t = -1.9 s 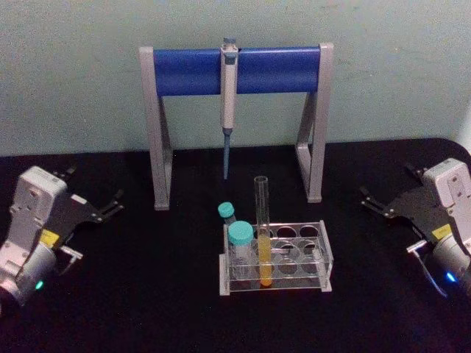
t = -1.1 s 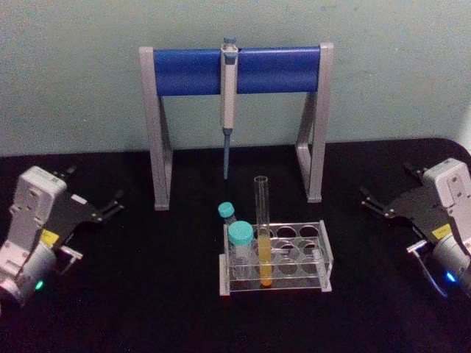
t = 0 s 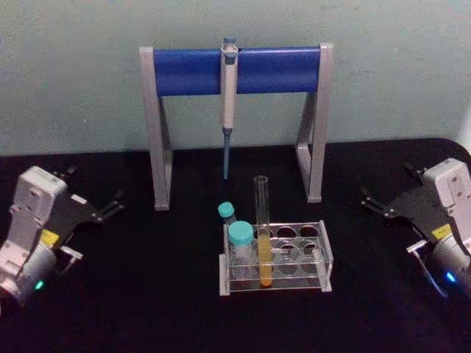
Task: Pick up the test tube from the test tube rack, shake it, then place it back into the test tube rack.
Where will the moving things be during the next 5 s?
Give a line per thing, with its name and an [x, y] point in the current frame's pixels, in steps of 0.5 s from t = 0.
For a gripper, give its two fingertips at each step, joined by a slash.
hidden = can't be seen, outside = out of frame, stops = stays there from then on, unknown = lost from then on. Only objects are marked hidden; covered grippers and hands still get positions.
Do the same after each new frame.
robot's right gripper: [365, 189]/[407, 165] [366, 190]/[408, 167] [363, 212]/[406, 187] [328, 236]/[368, 210] [283, 232]/[319, 205] [258, 222]/[290, 196] [250, 218]/[282, 193] [246, 214]/[277, 189] [244, 213]/[275, 188] [247, 209]/[271, 190] [256, 203]/[265, 196]

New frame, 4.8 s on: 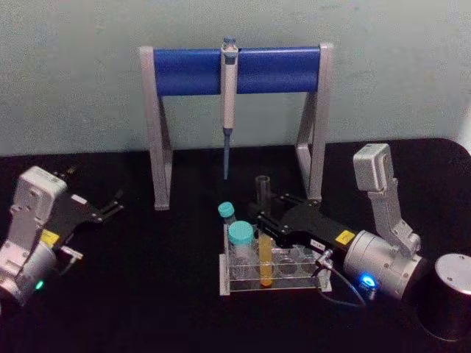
glass test tube with orange liquid: [264, 231] [267, 230] [266, 229] [264, 227] [266, 210] [272, 183] [281, 161] [296, 153] [294, 179] [297, 181] [304, 166]
robot's right gripper: [253, 205]/[267, 194] [257, 203]/[265, 197] [255, 202]/[263, 196] [248, 205]/[256, 198] [251, 189]/[259, 180] [260, 157]/[268, 149] [270, 135]/[279, 128] [287, 129]/[296, 122] [294, 155]/[303, 147] [269, 148]/[278, 140] [285, 130]/[295, 124]

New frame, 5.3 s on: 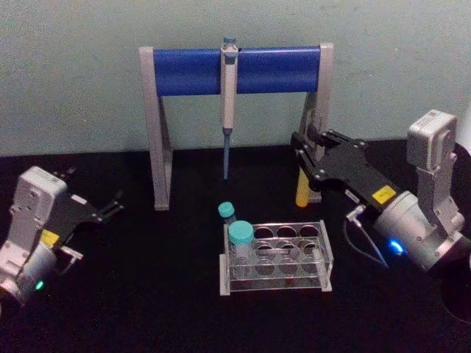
glass test tube with orange liquid: [308, 157] [297, 188] [290, 168] [293, 171] [298, 182] [302, 193] [303, 182] [302, 166] [302, 154] [300, 156] [296, 163]
robot's right gripper: [300, 134]/[310, 128] [288, 168]/[297, 159] [277, 140]/[287, 133] [292, 126]/[302, 120] [301, 129]/[311, 123] [297, 165]/[306, 157] [279, 148]/[288, 140] [294, 128]/[304, 122] [295, 129]/[305, 122] [293, 130]/[304, 124] [288, 138]/[297, 132]

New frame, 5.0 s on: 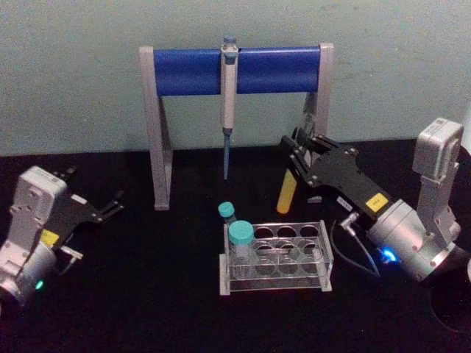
glass test tube with orange liquid: [296, 163] [286, 186] [276, 208] [274, 215] [272, 222] [269, 227] [267, 229] [266, 231] stops
robot's right gripper: [288, 138]/[297, 132] [270, 170]/[278, 161] [264, 184]/[272, 175] [261, 190]/[269, 181] [260, 199]/[268, 191] [257, 207]/[265, 199] [256, 211]/[264, 204] [256, 211]/[264, 204] [248, 217]/[269, 197] [243, 223]/[275, 193] [250, 201]/[283, 168]

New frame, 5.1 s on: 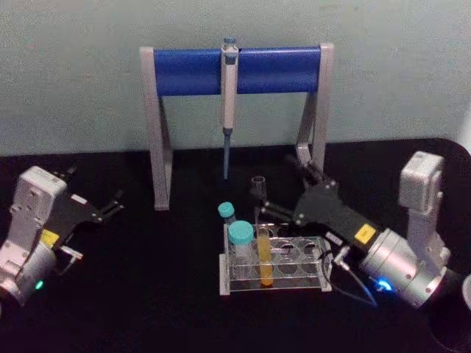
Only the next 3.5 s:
robot's right gripper: [256, 189]/[291, 156] [325, 155]/[372, 139] [343, 202]/[388, 190] [341, 224]/[384, 213] stops

